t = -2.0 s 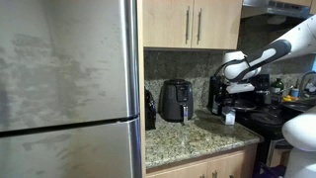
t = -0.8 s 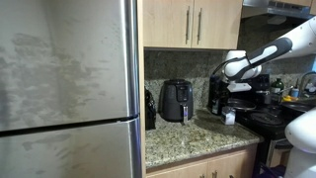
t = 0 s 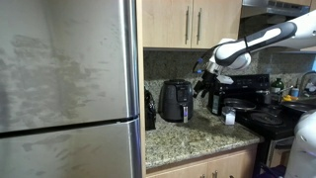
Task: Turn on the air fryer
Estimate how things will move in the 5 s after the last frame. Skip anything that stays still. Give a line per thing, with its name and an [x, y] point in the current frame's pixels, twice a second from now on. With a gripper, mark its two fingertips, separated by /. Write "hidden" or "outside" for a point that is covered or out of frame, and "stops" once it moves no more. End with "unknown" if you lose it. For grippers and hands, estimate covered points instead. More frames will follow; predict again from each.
gripper: [202, 96]/[194, 97] [189, 85]/[182, 86] [186, 98]/[178, 99] [188, 98]/[179, 99] [186, 99]/[177, 99] [184, 100]/[175, 100] stops

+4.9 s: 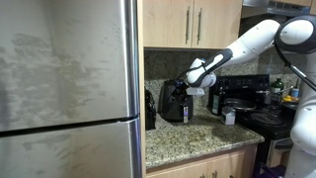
gripper: [182, 100]/[173, 100] [182, 100]/[173, 100] [182, 100]/[173, 100] [188, 105]/[178, 106] [186, 103]/[176, 103] [185, 102]/[175, 102] [184, 101]/[174, 100] [184, 101]/[175, 100] [185, 102]/[175, 101] [187, 105]/[177, 104] [186, 104]/[176, 104]

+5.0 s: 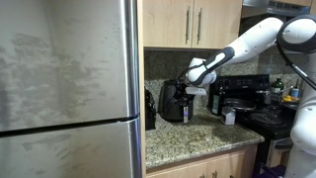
gripper: [186, 104]/[176, 104] [186, 104]/[176, 104] [184, 105]/[174, 104] [183, 103]/[173, 101] [184, 102]/[174, 100] [183, 102]/[173, 100] [182, 102]/[172, 99] [182, 95]/[172, 92] [181, 107]/[171, 104] [182, 102]/[172, 98] [184, 98]/[174, 94]

